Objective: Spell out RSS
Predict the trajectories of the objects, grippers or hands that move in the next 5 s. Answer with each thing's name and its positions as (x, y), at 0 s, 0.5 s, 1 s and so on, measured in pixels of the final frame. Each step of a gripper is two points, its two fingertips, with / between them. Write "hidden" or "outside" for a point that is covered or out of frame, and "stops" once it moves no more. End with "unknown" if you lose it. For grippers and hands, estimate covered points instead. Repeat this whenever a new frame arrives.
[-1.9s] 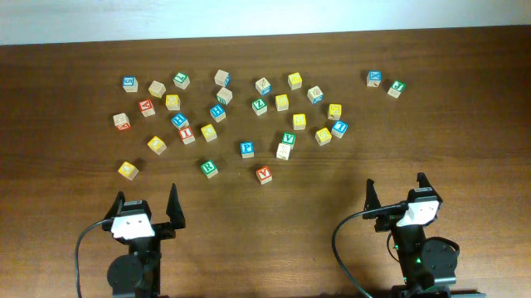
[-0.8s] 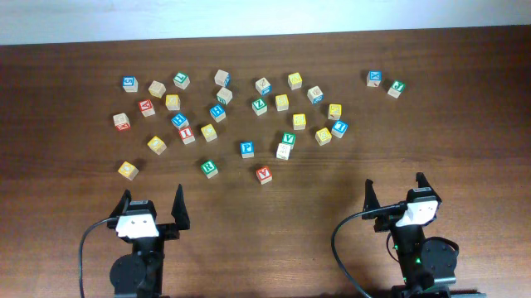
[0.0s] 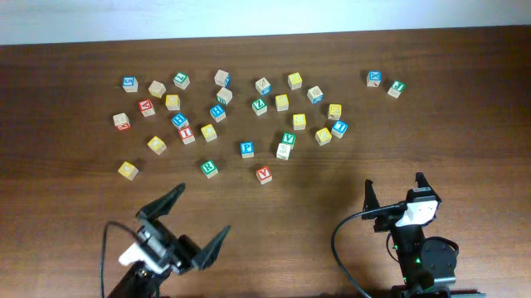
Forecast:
robot's left gripper: (187, 186)/(226, 221) (177, 134)/(222, 168) (175, 156)/(218, 148) (170, 168)/(211, 155) (184, 179)/(215, 164) (193, 179)/(216, 167) (194, 172)/(207, 166) (197, 171)/(204, 167) (211, 201)/(219, 199) (206, 202)/(217, 200) (205, 202)/(219, 200)

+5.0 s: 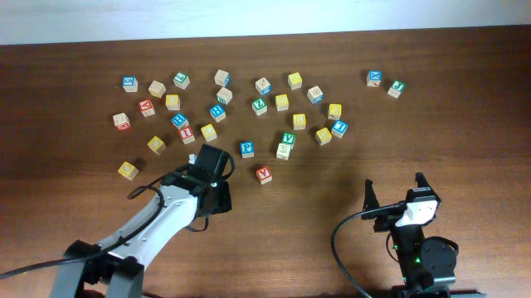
robot's left gripper: (205, 202)/(219, 200) (208, 204)/(217, 203) (198, 196)/(216, 196) (206, 205)/(218, 204) (205, 202)/(215, 202) (207, 202)/(218, 202) (199, 202)/(225, 203) (161, 132)/(205, 122) (158, 145)/(199, 133) (133, 147)/(168, 123) (190, 137)/(229, 126)

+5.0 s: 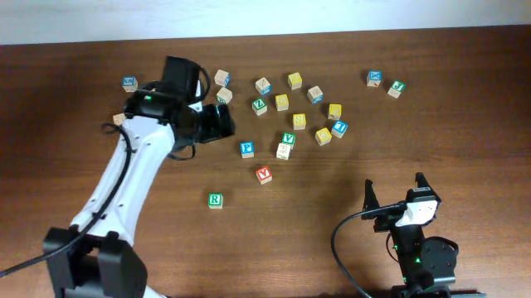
yellow S block: (300, 122) (300, 122) (300, 122) (300, 122) (300, 122) (300, 122) (300, 122) (300, 122) (301, 124) (292, 141) (262, 178)
red letter block: (264, 175) (264, 175) (264, 175) (264, 175) (263, 173) (260, 164) (256, 155) (255, 151) (255, 151) (255, 151) hidden
robot's left gripper: (190, 137)/(229, 126) (105, 161)/(138, 132) stops
robot's right gripper: (368, 181)/(410, 176) (368, 181)/(410, 176) (339, 203)/(362, 179) (358, 157)/(396, 141) (276, 176)/(280, 176) (257, 176)/(257, 176) (267, 117)/(272, 116) (286, 112)/(308, 111) (294, 120)/(300, 120) (295, 137)/(298, 137) (241, 198)/(245, 198)

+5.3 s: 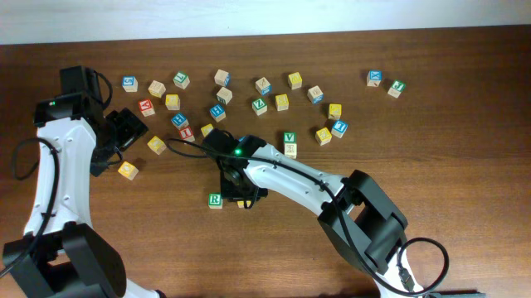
yellow S block: (282, 102) (282, 102) (282, 102) (285, 104) (288, 105) (305, 132) hidden hidden hidden (272, 197) (272, 197)
robot's right gripper: (236, 196)/(246, 196) (234, 196)/(245, 195) (267, 93)/(294, 91) (272, 99)/(291, 96) (278, 100)/(284, 99) (312, 116)/(319, 115) (289, 182)/(295, 180) (268, 196)/(275, 195) (265, 194)/(275, 194) (263, 193)/(276, 193) (270, 156)/(311, 157)

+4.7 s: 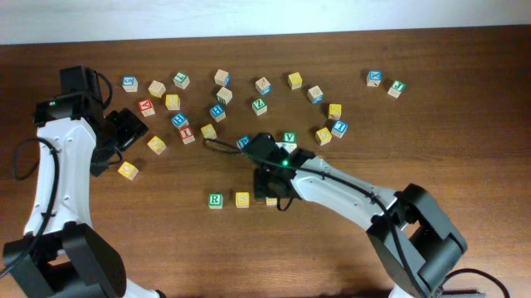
green R block: (216, 200) (216, 200) (216, 200) (216, 200) (216, 200) (216, 200) (216, 200) (216, 200) (221, 200) (230, 201) (238, 201)
robot's left gripper: (106, 162)/(138, 133) (106, 162)/(138, 133) (106, 162)/(138, 133) (106, 162)/(138, 133) (106, 162)/(138, 133) (107, 162)/(139, 133) (148, 176)/(174, 161) (193, 196)/(193, 196) (207, 203)/(207, 203) (220, 203)/(220, 203) (225, 204)/(225, 204)
robot's right gripper: (260, 187)/(280, 186) (314, 151)/(362, 155) (322, 146)/(369, 148) (318, 147)/(365, 149) (299, 148)/(343, 152) (345, 152)/(391, 161) (333, 151)/(375, 160) (325, 189)/(330, 190) (301, 193)/(301, 193) (285, 196)/(285, 196) (277, 196)/(278, 196)

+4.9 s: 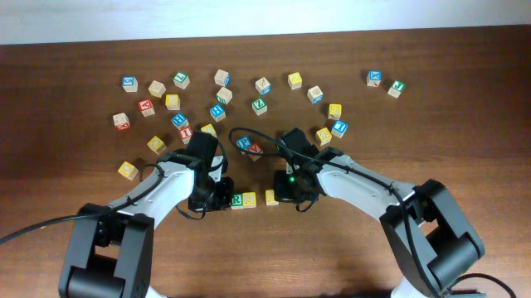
robot's left gripper: (225, 204)/(225, 204) (226, 203)/(226, 203) (228, 200)/(228, 200) (229, 200)/(229, 200) (230, 201)/(230, 201) (199, 194)/(199, 194) (166, 197)/(208, 191) stops
robot's right gripper: (281, 196)/(281, 196) (273, 199)/(274, 199) (274, 200)/(274, 200) (274, 201)/(274, 201) (275, 202)/(275, 202) (312, 190)/(318, 190) (374, 244)/(420, 242) (378, 207)/(424, 207) (371, 181)/(414, 173) (364, 183)/(407, 174) (367, 181)/(410, 175)

